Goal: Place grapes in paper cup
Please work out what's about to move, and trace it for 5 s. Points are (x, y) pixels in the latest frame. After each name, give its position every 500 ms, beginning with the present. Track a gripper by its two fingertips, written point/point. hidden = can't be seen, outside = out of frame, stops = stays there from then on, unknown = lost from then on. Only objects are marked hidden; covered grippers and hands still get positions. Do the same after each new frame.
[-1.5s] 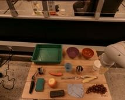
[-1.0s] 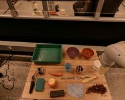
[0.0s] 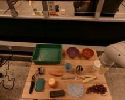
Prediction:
robot's right gripper: (101, 72)/(99, 57) (101, 72)/(99, 57) (101, 72)/(100, 57) (103, 74)/(101, 59) (104, 75)/(104, 60) (106, 76)/(107, 62) (107, 76)/(107, 62) (109, 82)/(110, 68) (112, 87)/(111, 72) (115, 91)/(111, 74) (117, 94)/(112, 76)

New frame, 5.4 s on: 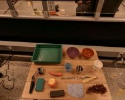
bunch of dark red grapes: (97, 89) (97, 89) (97, 89) (97, 89) (97, 89) (97, 89) (96, 92) (96, 96) (98, 99) stops
robot's right gripper: (117, 94)/(112, 76) (117, 95)/(111, 77) outside/(105, 86) outside/(95, 89) outside/(91, 86) (100, 98)/(94, 82) outside/(97, 87) outside/(94, 91) (95, 98)/(95, 96) stops

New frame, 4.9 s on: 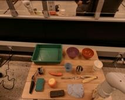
bunch of dark red grapes: (98, 99) (98, 99) (97, 99) (96, 99) (92, 94) (89, 86) (88, 83) (88, 82) (88, 76) (90, 67) (90, 66)
robot's right gripper: (95, 98)/(94, 97) (96, 97)/(96, 96) (96, 97)/(95, 96) (96, 97)/(95, 96) (91, 92)/(91, 91) (90, 82)/(90, 81) (91, 78)/(90, 77) (91, 78)/(90, 77) (89, 70)/(89, 69) (93, 62)/(92, 61) (93, 62)/(93, 61)

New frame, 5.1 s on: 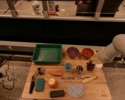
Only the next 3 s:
bunch of dark red grapes: (90, 66) (91, 64) (93, 62) (94, 60) (96, 58) (98, 57) (99, 56)
robot's right gripper: (93, 62)/(93, 61) (93, 60)/(93, 59) (95, 58)/(95, 57) (97, 54)/(97, 54) (97, 52)/(97, 51) (99, 51)/(99, 50) (102, 51)/(102, 50)

